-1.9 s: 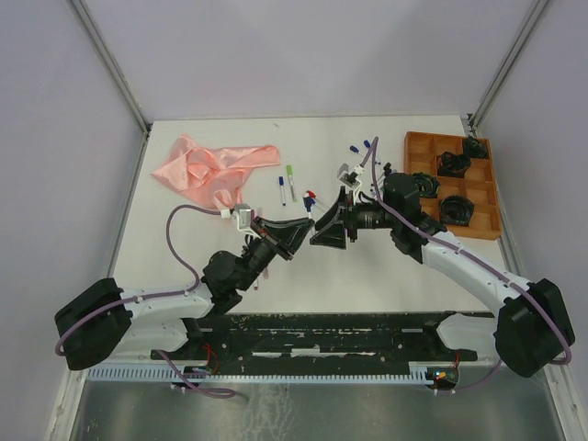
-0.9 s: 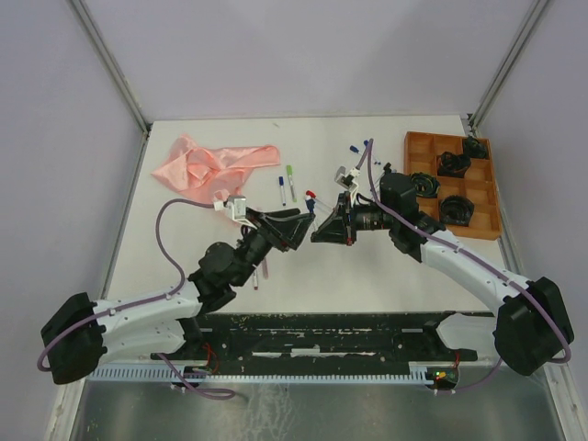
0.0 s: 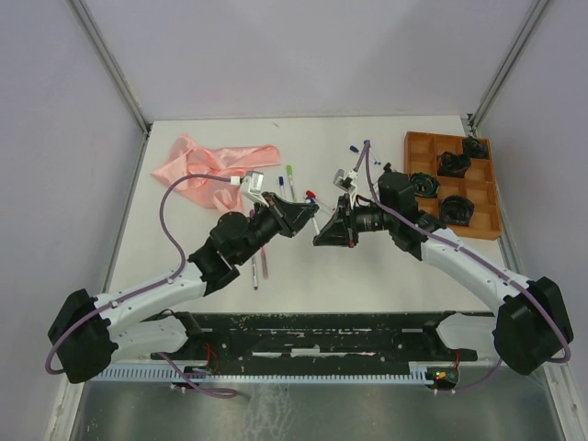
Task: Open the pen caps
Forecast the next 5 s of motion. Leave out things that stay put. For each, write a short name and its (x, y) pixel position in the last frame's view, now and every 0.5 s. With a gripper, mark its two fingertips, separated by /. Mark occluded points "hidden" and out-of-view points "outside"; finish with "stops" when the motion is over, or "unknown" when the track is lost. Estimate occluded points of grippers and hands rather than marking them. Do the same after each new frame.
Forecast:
white pen body: (316, 225) (318, 228) (317, 230) (313, 231) (314, 234) (326, 232) stops
blue pen cap: (311, 208) hidden hidden hidden hidden hidden hidden hidden hidden (268, 215) (268, 215)
robot's left gripper: (315, 204)/(315, 204) (316, 205)/(316, 205) (317, 203)/(317, 203) (313, 195)/(313, 195) (266, 114)/(266, 114) (272, 200)/(272, 200) (273, 212)/(273, 212) (271, 210)/(271, 210) (268, 213)/(270, 213) (266, 213)/(272, 212) (265, 202)/(271, 201)
robot's right gripper: (314, 240)/(314, 240) (314, 232)/(315, 227) (313, 228)/(314, 224) (310, 221)/(310, 221) (307, 234)/(307, 234) (321, 229)/(321, 229) stops

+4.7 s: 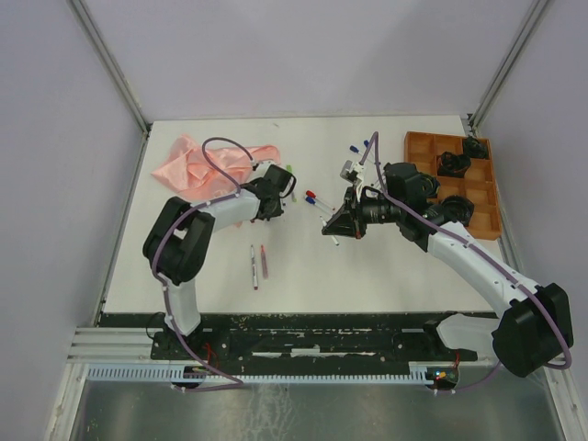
white pen body: (328, 231) (322, 233) (304, 250) (288, 258) (283, 255) stops
robot's left gripper: (266, 212)/(272, 211) (261, 206)/(268, 204) (238, 231)/(253, 230) (231, 237)/(246, 236) (227, 238)/(242, 237) (228, 239)/(242, 237) (231, 240)/(246, 239) (240, 239)/(257, 237) (260, 199)/(278, 195) (277, 175)/(289, 174) (279, 177)/(287, 177)
robot's right gripper: (323, 229)/(323, 229) (316, 232)/(316, 232) (300, 251)/(301, 251) (285, 256)/(285, 256) (280, 252)/(283, 252) (277, 252)/(282, 251) (273, 253)/(279, 251) (299, 220)/(303, 218) (342, 200)/(345, 194) (343, 204)/(346, 198) (343, 207)/(346, 201)

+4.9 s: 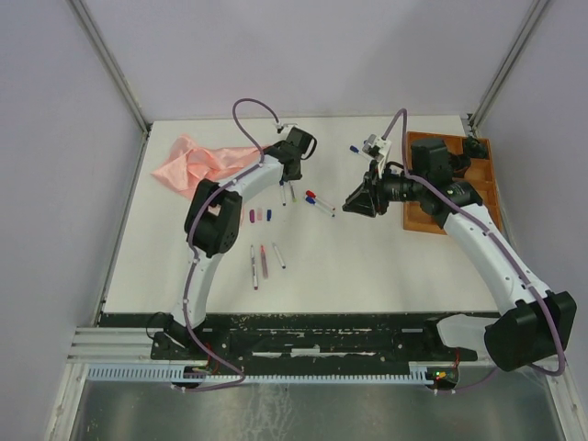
white pen body: (282, 193) (282, 193) (282, 193) (273, 196) (275, 208) (290, 216) (305, 224) (310, 229) (310, 234) stops
blue pen cap: (281, 181) (281, 181) (281, 181) hidden (273, 193) (286, 198) (300, 204) (304, 212) hidden hidden hidden
robot's left gripper: (281, 175)/(289, 175) (277, 179)/(285, 179) (279, 181)/(284, 180) (273, 183)/(275, 183) (273, 185)/(274, 185) (294, 201)/(295, 201) (304, 204)/(305, 205) (291, 204)/(304, 207) (306, 205)/(316, 209) (310, 209)/(312, 209) (311, 210)/(312, 210)
robot's right gripper: (343, 207)/(346, 201) (343, 208)/(346, 202) (343, 208)/(346, 202) (338, 210)/(340, 204) (329, 213)/(333, 203) (312, 229)/(312, 217) (303, 241)/(303, 237) (303, 237)/(303, 237) (305, 245)/(305, 245) stops

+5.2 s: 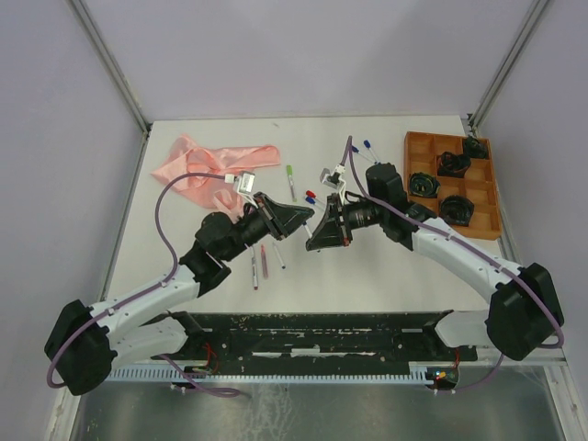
white pen body: (311, 235) (306, 223) (307, 226) (314, 229) (320, 225) (320, 224) (321, 224) (322, 224) (321, 224) (315, 227) (304, 242)
robot's left gripper: (310, 209)/(312, 209) (302, 180)/(303, 180) (255, 114)/(257, 114) (264, 175)/(266, 175) (275, 215)/(278, 214) (279, 211)/(282, 210) (276, 213)/(279, 213) (276, 213)/(280, 212) (276, 209)/(281, 209) (264, 200)/(270, 199) (242, 227)/(251, 225)
robot's right gripper: (307, 245)/(307, 245) (299, 220)/(299, 220) (303, 241)/(303, 241) (314, 236)/(314, 236) (319, 232)/(319, 232) (319, 232)/(319, 232) (319, 232)/(319, 232) (319, 232)/(319, 232) (319, 232)/(319, 232) (316, 232)/(316, 232) (303, 246)/(303, 246)

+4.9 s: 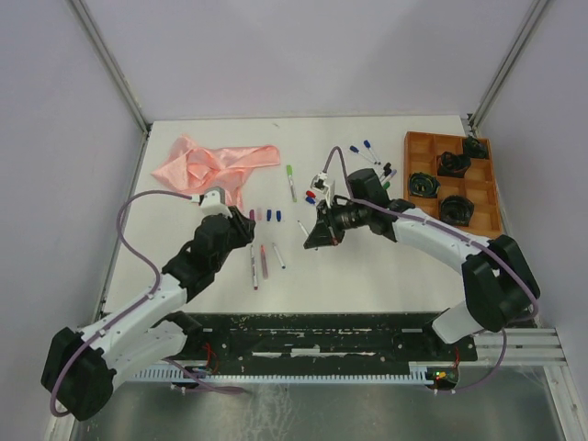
white pen body: (278, 255) (277, 256) (272, 257) (267, 258) stops
white pen body: (308, 235) (296, 255) (284, 258) (271, 262) stops
white pen with green cap: (291, 183) (291, 183) (291, 183) (291, 183) (291, 183) (291, 183) (291, 183) (291, 183) (290, 183) (286, 185) (284, 194)
robot's left gripper: (245, 223)/(253, 221) (236, 236)/(245, 234) (234, 236)/(243, 234) (236, 237)/(245, 235) (246, 243)/(257, 240) (279, 197)/(290, 196) (292, 179)/(299, 178) (287, 185)/(294, 185) (289, 187)/(291, 187) (286, 189)/(287, 189) (279, 185)/(280, 185)
robot's right gripper: (306, 244)/(306, 244) (298, 266)/(298, 266) (292, 263)/(298, 262) (293, 260)/(299, 259) (303, 234)/(308, 232) (342, 202)/(346, 197) (343, 204)/(348, 199) (343, 204)/(348, 199) (343, 205)/(347, 200) (341, 206)/(345, 201) (337, 211)/(340, 206)

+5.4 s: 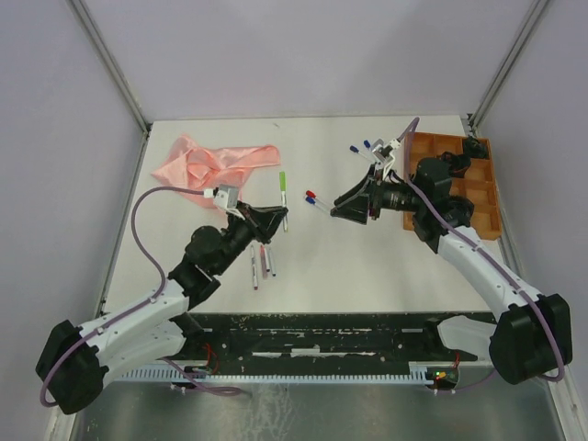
white pen with green cap: (284, 201) (296, 206) (308, 207) (309, 207) stops
robot's left gripper: (284, 207)/(285, 207) (297, 210)/(298, 211) (309, 214)/(310, 215) (311, 215)/(312, 215) (313, 215)/(313, 216) (313, 215)/(313, 216) (314, 216)/(314, 216) (304, 209)/(315, 216) (298, 185)/(313, 189) (303, 186)/(309, 187) (312, 188)/(312, 188)
robot's right gripper: (331, 211)/(335, 202) (315, 228)/(313, 214) (306, 239)/(306, 228) (305, 240)/(305, 232) (305, 239)/(305, 233) (306, 237)/(306, 231) (306, 236)/(306, 232) (306, 233)/(306, 233) (307, 235)/(307, 235) stops

